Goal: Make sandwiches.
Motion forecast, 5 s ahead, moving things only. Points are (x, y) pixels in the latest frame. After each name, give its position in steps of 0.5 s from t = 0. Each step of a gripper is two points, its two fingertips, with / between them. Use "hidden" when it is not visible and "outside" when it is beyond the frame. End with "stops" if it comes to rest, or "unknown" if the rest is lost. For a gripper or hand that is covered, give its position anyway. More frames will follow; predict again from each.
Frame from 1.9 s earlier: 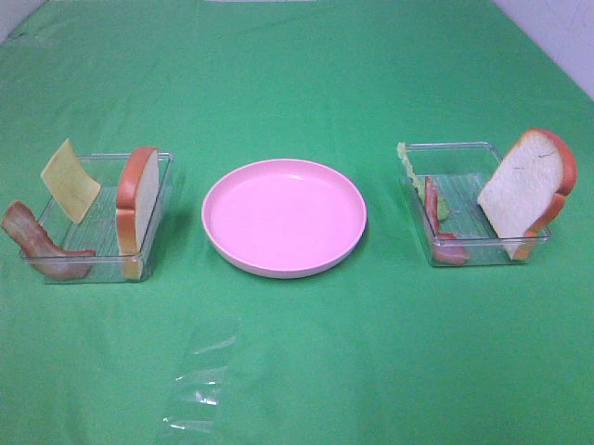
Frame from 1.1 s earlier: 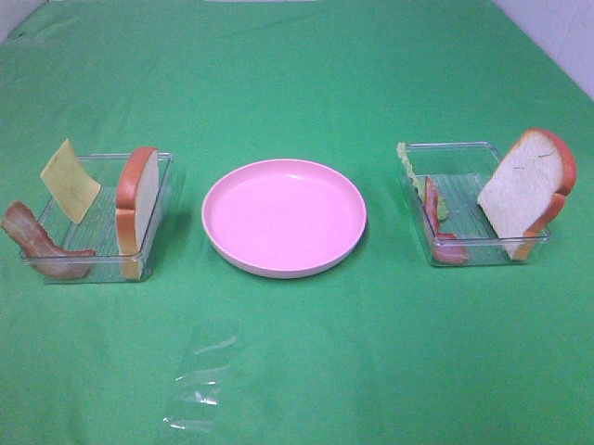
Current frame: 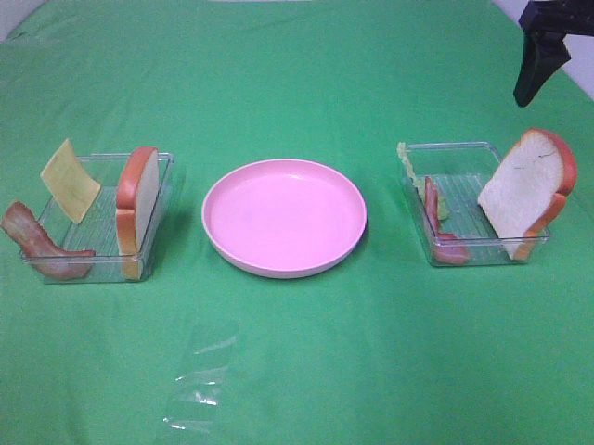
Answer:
white bread slice: (527, 193) (527, 193) (527, 193) (526, 194) (526, 194) (467, 180) (371, 155) (287, 143) (267, 179) (272, 196) (280, 199)
right gripper: (521, 106)/(592, 114) (533, 145)/(592, 158) (501, 179)/(568, 192) (510, 181)/(563, 187) (520, 184)/(559, 182) (467, 169)/(499, 167) (372, 144)/(402, 146) (291, 132)/(318, 137) (271, 167)/(296, 174) (273, 181)/(305, 191) (273, 177)/(321, 197)

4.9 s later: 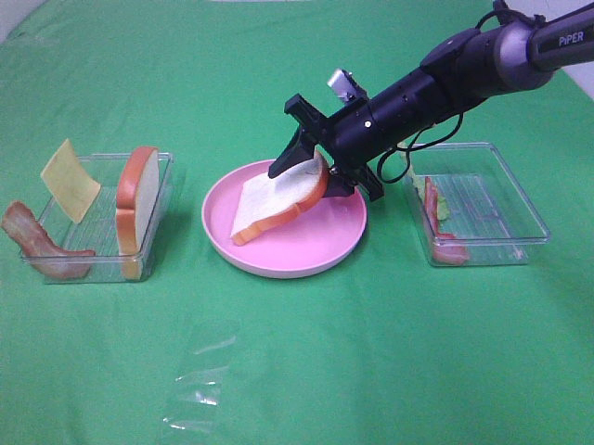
white bread slice: (279, 198) (285, 203) (292, 214) stops
lettuce leaf: (423, 184) (423, 184) (423, 184) (423, 184) (423, 184) (423, 184) (423, 184) (426, 184) (423, 176) (392, 115) (293, 97)
right gripper: (270, 177)/(318, 197) (289, 173)/(337, 198) (297, 126)/(351, 154) (360, 112)/(428, 122) (382, 131)/(450, 131) (377, 163)/(441, 162) (388, 176)/(434, 173) (408, 178)/(421, 175) (413, 173)/(421, 170) (394, 107)/(402, 103) (302, 82)/(319, 79)

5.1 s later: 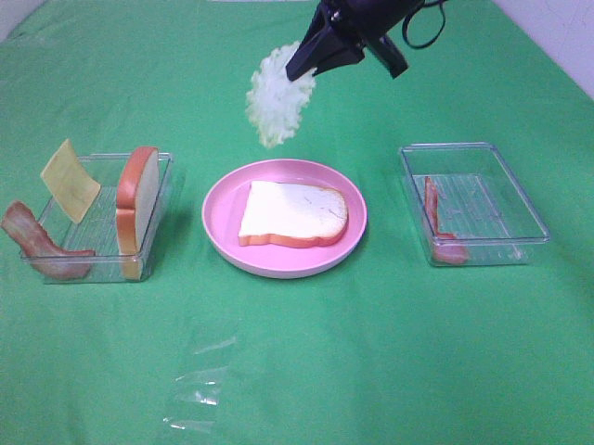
lettuce leaf: (279, 95) (271, 136) (262, 178) (272, 198) (287, 204) (291, 209) stops
bacon strip: (440, 225) (440, 225) (440, 225) (440, 225) (440, 225) (440, 225) (440, 225) (440, 225) (440, 225) (442, 225) (439, 206)
right gripper: (290, 79)/(307, 76) (283, 122)/(299, 120) (276, 165)/(292, 164) (285, 184)/(301, 184) (309, 169)/(340, 172) (336, 129)/(406, 138) (369, 148)/(455, 152) (383, 192)/(468, 190) (400, 210)/(458, 207) (425, 210)/(450, 205) (435, 191)/(444, 185)

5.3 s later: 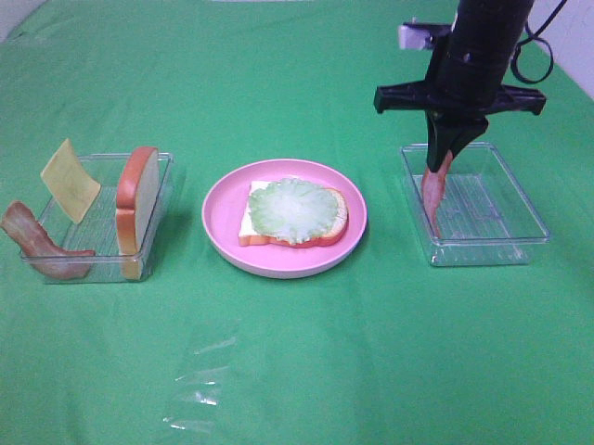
bacon strip: (434, 187) (310, 130) (241, 164) (246, 181) (275, 191) (290, 202) stops
right gripper: (433, 172)/(442, 167) (315, 107)/(330, 103) (244, 142)/(261, 140) (256, 164)/(270, 162) (297, 178)/(308, 175) (291, 183)/(343, 187) (310, 171)/(383, 168) (408, 173)/(473, 169) (530, 181)/(580, 182) (583, 217)/(592, 219) outside

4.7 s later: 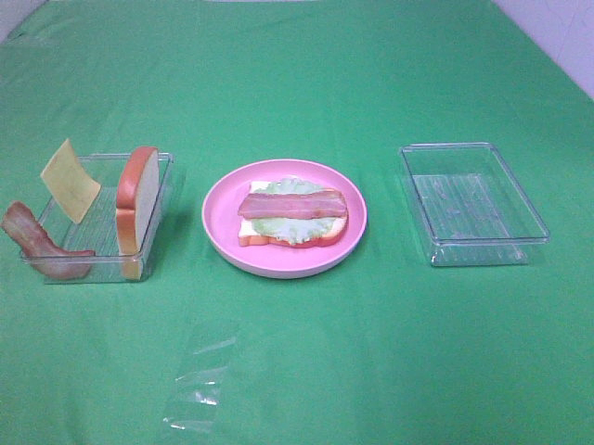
left gripper: outside outside outside outside outside outside (37, 220)/(0, 221) (73, 232)/(0, 232) (71, 231)/(0, 233) (54, 233)/(3, 234) (39, 233)/(15, 233)

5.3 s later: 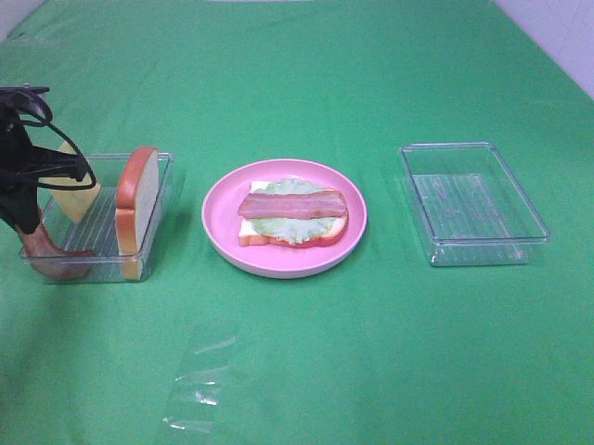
bacon strip: (47, 248) (31, 196) (57, 47) (217, 52) (314, 111) (330, 148) (332, 168) (321, 175) (308, 178) (297, 183) (291, 187)
left gripper: (32, 233)/(22, 233) (13, 181)/(5, 180) outside (250, 33)/(242, 41) (313, 94)/(307, 101) (332, 132)/(325, 140) (326, 155)/(320, 163) (302, 167)/(296, 173) (281, 172)/(274, 177) (270, 172)/(264, 177) (267, 172)/(261, 176)

